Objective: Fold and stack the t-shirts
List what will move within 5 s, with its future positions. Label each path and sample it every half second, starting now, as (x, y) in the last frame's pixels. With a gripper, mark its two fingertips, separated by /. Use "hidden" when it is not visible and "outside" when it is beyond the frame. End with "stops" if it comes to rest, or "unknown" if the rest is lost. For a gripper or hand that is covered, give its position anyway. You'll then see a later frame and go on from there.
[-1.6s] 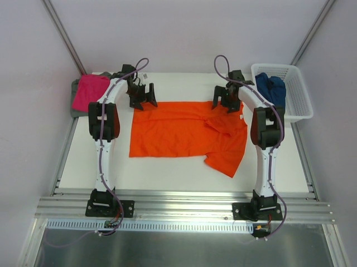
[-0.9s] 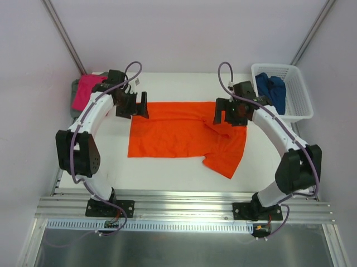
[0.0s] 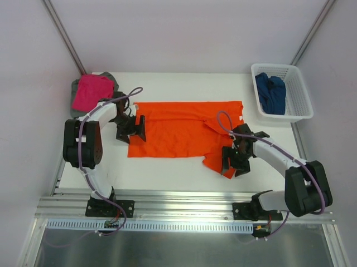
robot's left gripper: (130, 143)/(145, 140) (129, 141)/(144, 138) (129, 141)/(144, 137) (129, 141)/(144, 138) (130, 143)/(144, 139) (128, 143)/(142, 138) (128, 146)/(142, 142) (129, 153)/(141, 149) (128, 156)/(141, 151) (128, 158)/(140, 152) (134, 155)/(134, 154)
robot's right gripper: (221, 174)/(234, 175) (220, 172)/(229, 173) (221, 175)/(230, 176) (225, 181)/(232, 181) (223, 172)/(230, 172) (226, 172)/(227, 172) (226, 172)/(227, 172) stops

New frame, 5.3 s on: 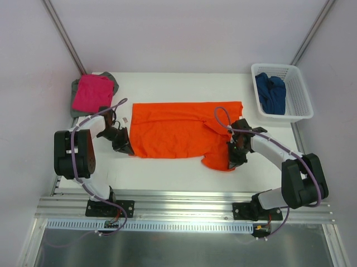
orange t-shirt: (190, 132) (190, 132) (190, 132) (190, 132) (190, 131) (190, 126) (189, 123) (188, 120) stops
robot's left gripper: (133, 153)/(134, 153) (125, 154)/(134, 150) (127, 157)/(135, 154) (132, 155)/(132, 154) (130, 149)/(130, 149) (130, 134)/(130, 134) (130, 130)/(130, 130) (128, 117)/(128, 117) (128, 121)/(128, 121) (127, 118)/(127, 118) (123, 120)/(138, 118)
robot's right gripper: (228, 168)/(228, 168) (229, 166)/(229, 166) (230, 166)/(230, 166) (231, 165)/(231, 165) (234, 159)/(234, 159) (242, 143)/(242, 143) (245, 128)/(245, 128) (244, 114)/(244, 114) (236, 114)/(236, 114) (237, 112)/(237, 112) (232, 112)/(242, 113)

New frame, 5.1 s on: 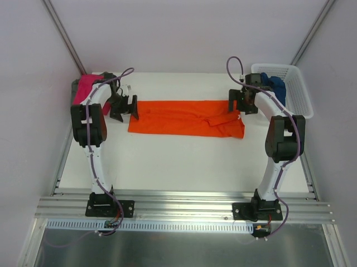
robot's left gripper: (123, 121)/(138, 119) (119, 106)/(136, 105) (139, 119)/(155, 119) (141, 121)/(156, 120) (142, 120)/(157, 118) (142, 120)/(157, 119) (143, 123)/(158, 122) (142, 126)/(157, 125) (145, 122)/(160, 123) (148, 119)/(163, 120) (145, 124)/(160, 124)
robot's right gripper: (229, 112)/(245, 113) (224, 111)/(240, 113) (206, 118)/(221, 120) (202, 121)/(217, 122) (201, 129)/(216, 130) (200, 118)/(215, 119) (204, 104)/(219, 105) (207, 106)/(222, 108) (210, 111)/(226, 114) (208, 116)/(224, 118) (207, 108)/(222, 111)

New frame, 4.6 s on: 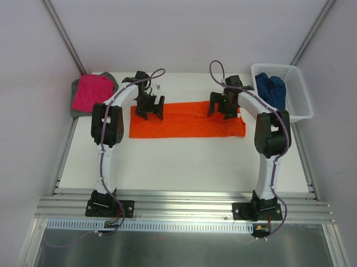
orange t-shirt: (189, 120) (185, 125) (183, 128) (183, 129) (183, 129) (181, 128) (179, 126) (182, 126) (184, 130) (185, 132) (186, 132)
robot's left gripper: (147, 119)/(162, 120) (144, 127)/(160, 127) (143, 139)/(158, 139) (149, 137)/(164, 139) (148, 135)/(163, 137) (137, 135)/(153, 135) (140, 143)/(155, 141) (154, 151)/(169, 152) (164, 157)/(179, 159) (172, 164)/(186, 166) (172, 168)/(186, 170)
robot's right gripper: (208, 116)/(224, 119) (207, 105)/(222, 108) (204, 101)/(218, 104) (205, 105)/(220, 109) (204, 115)/(219, 120) (201, 111)/(215, 116) (197, 99)/(210, 105) (195, 93)/(208, 98) (182, 94)/(195, 99) (178, 96)/(190, 100) (179, 94)/(191, 99)

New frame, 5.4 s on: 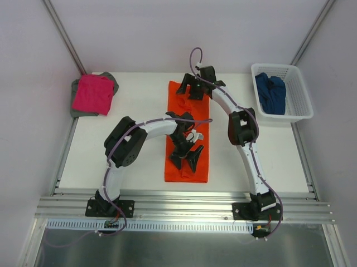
robot's left gripper: (181, 169)/(195, 172) (171, 160)/(186, 168) (163, 145)/(178, 155) (165, 152)/(179, 159) (167, 158)/(181, 163) (168, 157)/(183, 162) (153, 139)/(169, 147) (144, 159)/(157, 164) (150, 166)/(162, 169) (153, 169)/(164, 171) (154, 172)/(164, 173)
robot's right gripper: (177, 94)/(189, 98) (182, 97)/(196, 100) (190, 85)/(205, 88) (187, 100)/(200, 104) (183, 99)/(196, 104) (183, 98)/(195, 103) (193, 93)/(208, 96) (197, 154)/(212, 156) (195, 171)/(209, 171) (192, 177)/(204, 177) (195, 185)/(204, 186)

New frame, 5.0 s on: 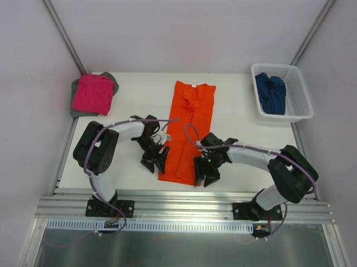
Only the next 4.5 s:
orange t-shirt: (188, 133) (188, 133) (188, 133) (189, 131) (191, 127) (191, 121) (192, 115) (192, 114) stops
robot's left gripper: (154, 172)/(164, 173) (157, 175)/(163, 175) (161, 177)/(161, 177) (164, 174)/(164, 174) (167, 164)/(167, 164) (168, 153)/(168, 154) (170, 138)/(170, 138) (171, 129)/(172, 129) (171, 125)/(171, 125) (172, 122)/(172, 122)
robot's right gripper: (195, 185)/(203, 186) (194, 184)/(202, 184) (196, 181)/(197, 181) (199, 177)/(200, 177) (203, 167)/(203, 167) (207, 155)/(207, 155) (211, 137)/(211, 137) (210, 131)/(210, 131) (210, 126)/(210, 126) (210, 122)/(211, 122)

